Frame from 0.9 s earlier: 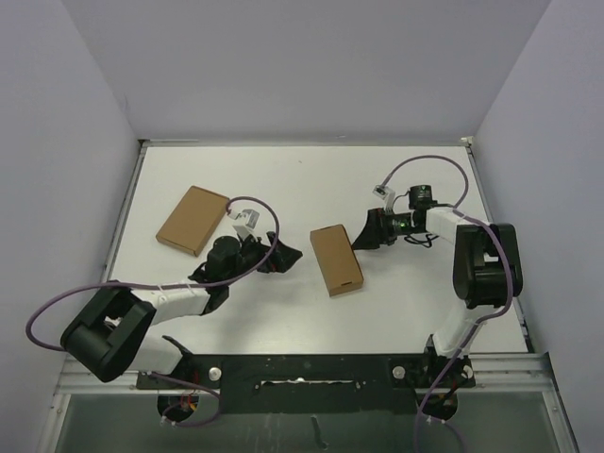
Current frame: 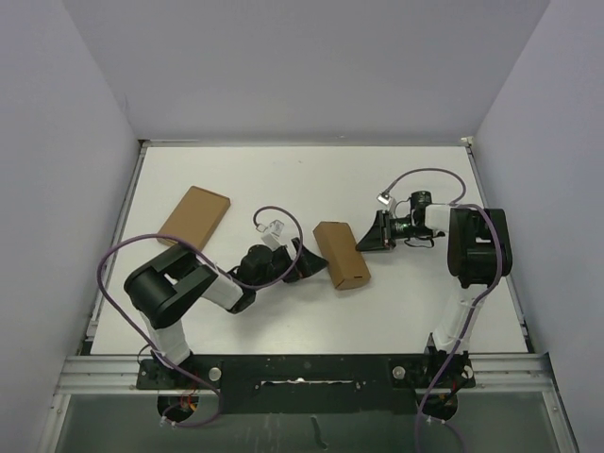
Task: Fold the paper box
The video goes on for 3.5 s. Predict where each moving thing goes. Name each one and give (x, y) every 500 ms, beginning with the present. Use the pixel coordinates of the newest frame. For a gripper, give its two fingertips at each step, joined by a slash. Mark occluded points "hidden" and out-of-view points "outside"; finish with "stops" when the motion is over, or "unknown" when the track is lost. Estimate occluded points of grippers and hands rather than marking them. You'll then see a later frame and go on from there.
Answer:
narrow brown cardboard box: (342, 255) (350, 251) (352, 251) (354, 251) (358, 251) (364, 249) stops
robot's left gripper: (309, 267)/(328, 262) (328, 251)/(340, 248) (339, 249)/(340, 249) (350, 247)/(352, 247) (361, 243)/(362, 243) (347, 236)/(358, 239) (238, 168)/(269, 173) (202, 159)/(236, 163)
robot's right gripper: (356, 248)/(357, 249) (361, 254)/(363, 255) (366, 248)/(368, 247) (362, 252)/(363, 251) (379, 244)/(381, 244) (401, 220)/(409, 214) (425, 178)/(456, 158) (444, 148)/(485, 129)

